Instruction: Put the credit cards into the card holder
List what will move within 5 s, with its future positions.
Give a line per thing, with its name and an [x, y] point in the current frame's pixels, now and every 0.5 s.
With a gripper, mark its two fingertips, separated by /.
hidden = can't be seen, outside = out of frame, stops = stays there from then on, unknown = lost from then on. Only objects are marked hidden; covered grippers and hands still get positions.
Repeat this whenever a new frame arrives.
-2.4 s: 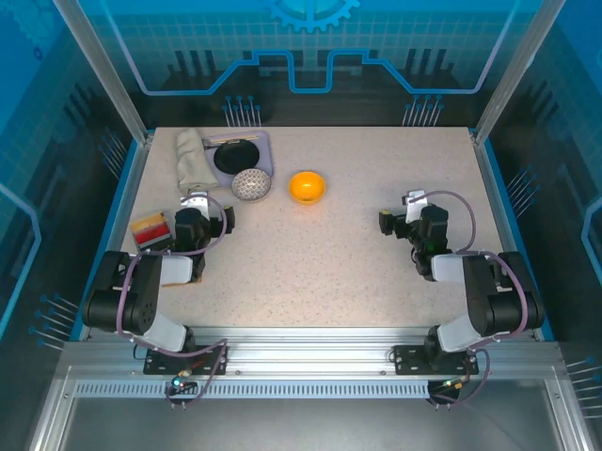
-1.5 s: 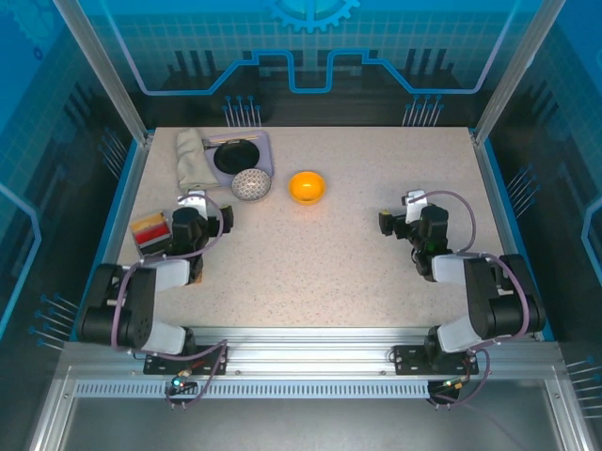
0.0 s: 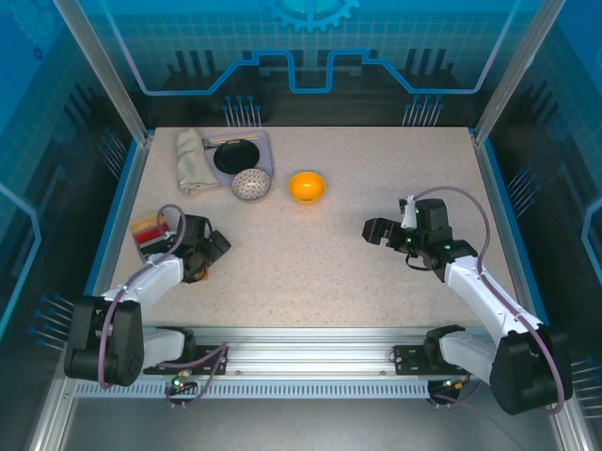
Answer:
brown leather card holder: [190, 268] [290, 266] [330, 269] [336, 271] [337, 272] [339, 274] [339, 274] [341, 270] stops
robot's left gripper: [197, 268]/[221, 246] [290, 265]/[318, 260] [289, 256]/[313, 248] [312, 256]/[330, 250] [316, 268]/[334, 265] [324, 272]/[333, 270] [320, 274]/[335, 270] [330, 271]/[333, 271] [334, 267]/[336, 266] [333, 267]/[334, 267] [329, 271]/[330, 271]
robot's right gripper: [366, 228]/[392, 235] [370, 236]/[397, 244] [365, 245]/[374, 248] [352, 258]/[359, 260] [351, 266]/[355, 267] [351, 266]/[355, 267] [350, 265]/[354, 266] [352, 264]/[357, 266] [345, 263]/[356, 265] [347, 267]/[354, 267] [367, 266]/[371, 267]

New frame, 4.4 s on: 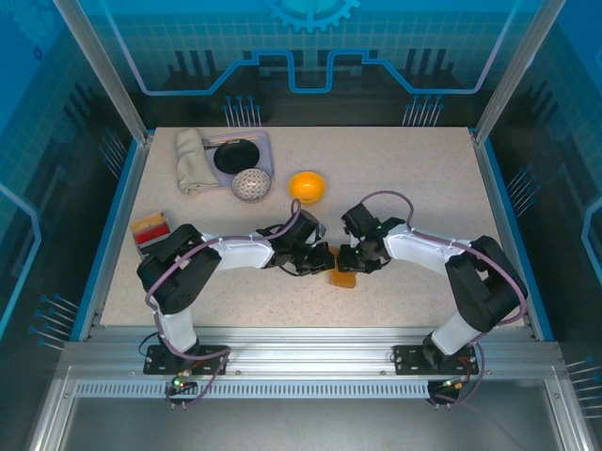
clear box of cards: [153, 235] [153, 235] [153, 235] [153, 235] [156, 238] [155, 238] [174, 235] [201, 234] [246, 241] [272, 246] [290, 241]
gold credit card: [148, 223] [148, 223] [148, 223] [148, 223] [150, 223] [150, 223] [171, 220] [202, 218] [250, 225] [279, 231] [299, 226]
robot's left gripper: [333, 268]/[334, 268] [331, 270]/[332, 269] [323, 275]/[328, 274] [258, 232]/[288, 224] [131, 233]/[155, 206] [126, 232]/[142, 204] [142, 231]/[153, 203] [189, 223]/[202, 198] [235, 231]/[251, 207] [261, 235]/[276, 210] [282, 223]/[298, 200]
robot's right gripper: [344, 268]/[354, 268] [367, 265]/[370, 265] [369, 271]/[377, 271] [348, 247]/[378, 248] [335, 236]/[365, 238] [324, 238]/[354, 239] [315, 240]/[345, 240] [318, 246]/[349, 246] [322, 255]/[346, 256] [296, 255]/[308, 256] [293, 248]/[306, 252]

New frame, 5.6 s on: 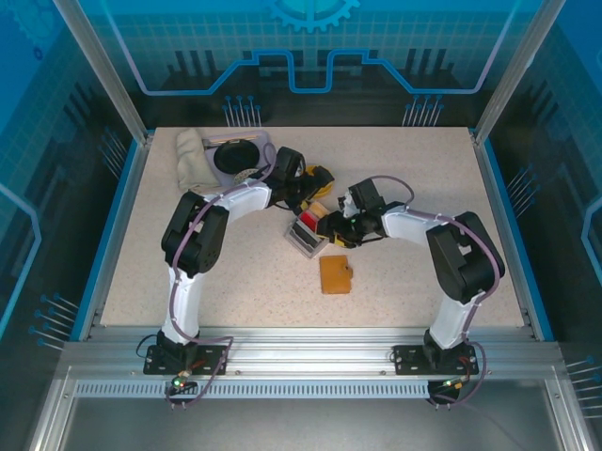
clear box of cards: [311, 230] [314, 232] [315, 232] [322, 229] [328, 225] stops
gold credit card: [322, 214] [323, 217] [324, 217] [333, 215] [341, 214] stops
robot's left gripper: [311, 205]/[330, 184] [301, 209]/[325, 193] [279, 233]/[297, 219] [300, 240]/[309, 231] [306, 233]/[316, 224] [305, 234]/[313, 228] stops
robot's right gripper: [317, 234]/[330, 240] [330, 226]/[347, 230] [319, 206]/[339, 210] [324, 215]/[341, 223] [344, 217]/[365, 222] [343, 212]/[366, 207] [339, 218]/[359, 210] [341, 217]/[359, 208] [342, 215]/[358, 206] [343, 213]/[353, 208] [344, 209]/[347, 207]

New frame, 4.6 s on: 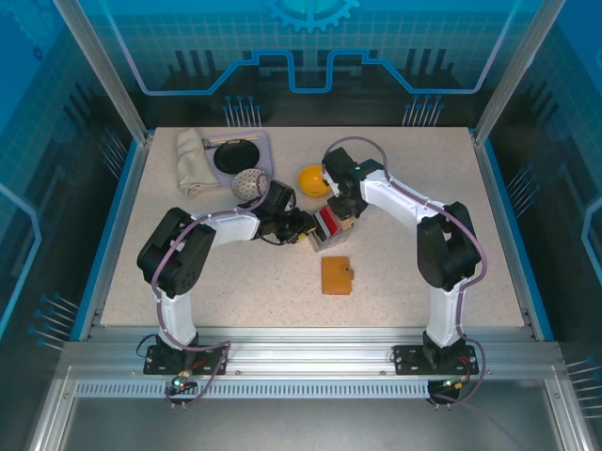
gold credit card: [343, 215] [343, 213] [343, 208] [346, 200] [349, 193] [351, 195] [351, 204] [342, 246] [346, 264] [356, 271] [350, 263]
robot's left gripper: [307, 234]/[313, 229] [307, 234]/[314, 229] [298, 233]/[312, 222] [327, 206]/[339, 192] [342, 195]/[343, 193] [345, 195]/[345, 195] [343, 199]/[345, 197] [300, 235]/[314, 224] [298, 255]/[313, 247] [311, 269]/[325, 263] [324, 273]/[340, 268]
robot's right gripper: [344, 212]/[351, 208] [344, 208]/[346, 207] [351, 198]/[351, 198] [358, 197]/[358, 197] [355, 193]/[357, 195] [358, 190]/[361, 195] [359, 196]/[359, 196] [344, 243]/[344, 243] [355, 262]/[355, 262] [359, 264]/[359, 264] [354, 258]/[354, 258]

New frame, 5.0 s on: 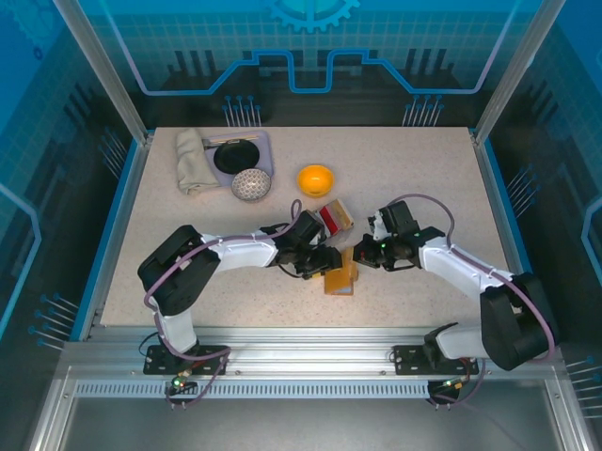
gold credit card: [350, 263] [350, 258] [349, 258] [351, 260] [361, 265] [364, 265] [358, 256] [353, 259] [354, 263] stops
robot's left gripper: [324, 273]/[339, 268] [327, 267]/[348, 259] [333, 266]/[344, 261] [338, 263]/[339, 263] [321, 261]/[322, 261] [302, 274]/[304, 274] [302, 274]/[304, 273] [306, 270]/[308, 269] stops
robot's right gripper: [354, 258]/[354, 258] [355, 254]/[355, 254] [351, 254]/[351, 254] [353, 254]/[353, 255] [368, 261]/[368, 261] [370, 260]/[370, 260] [359, 253]/[359, 253] [356, 256]/[356, 256] [359, 258]/[359, 258] stops

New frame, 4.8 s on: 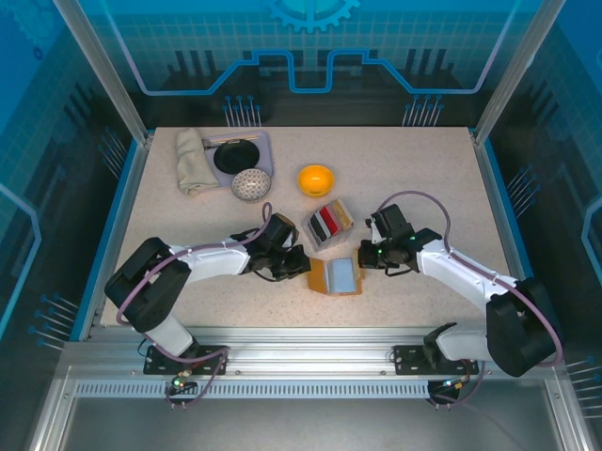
gold credit card: [357, 265] [351, 264] [345, 265] [351, 260] [347, 255] [342, 258] [343, 266] [344, 273] stops
robot's left gripper: [308, 271]/[309, 270] [307, 273]/[309, 273] [311, 274]/[312, 273] [313, 272]/[314, 272] [318, 270]/[318, 270] [320, 268]/[320, 268] [313, 277]/[314, 276] [315, 277]/[316, 276] [315, 277]/[316, 276] [312, 277]/[318, 276] [306, 278]/[314, 275]
robot's right gripper: [362, 259]/[362, 259] [357, 261]/[357, 261] [346, 259]/[346, 259] [359, 254]/[359, 254] [353, 250]/[353, 250] [337, 258]/[337, 258] [347, 265]/[347, 265] [350, 269]/[350, 269] [349, 272]/[349, 272] stops

